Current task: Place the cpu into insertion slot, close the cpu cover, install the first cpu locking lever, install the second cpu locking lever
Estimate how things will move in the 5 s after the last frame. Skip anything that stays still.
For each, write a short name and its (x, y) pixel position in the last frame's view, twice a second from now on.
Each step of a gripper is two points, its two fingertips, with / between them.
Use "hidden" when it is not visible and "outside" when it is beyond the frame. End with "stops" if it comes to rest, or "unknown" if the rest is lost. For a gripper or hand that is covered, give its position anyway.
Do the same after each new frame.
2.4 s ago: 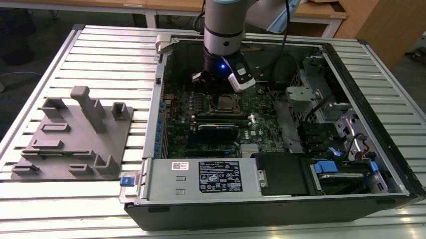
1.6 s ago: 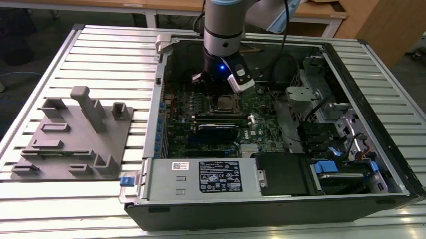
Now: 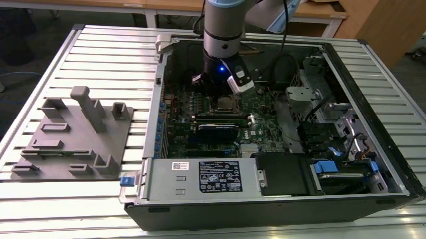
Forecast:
metal cpu locking lever: (224, 110) (225, 109) (225, 108) (225, 108) (225, 107) (227, 106) (228, 105) (229, 104) stops
gripper: (215, 106)/(215, 106) (215, 106)/(215, 106) (215, 106)/(215, 106) (215, 105)/(215, 105) (215, 104)/(215, 104) (215, 103)/(215, 103) (220, 103)/(220, 103) (224, 103)/(224, 103) stops

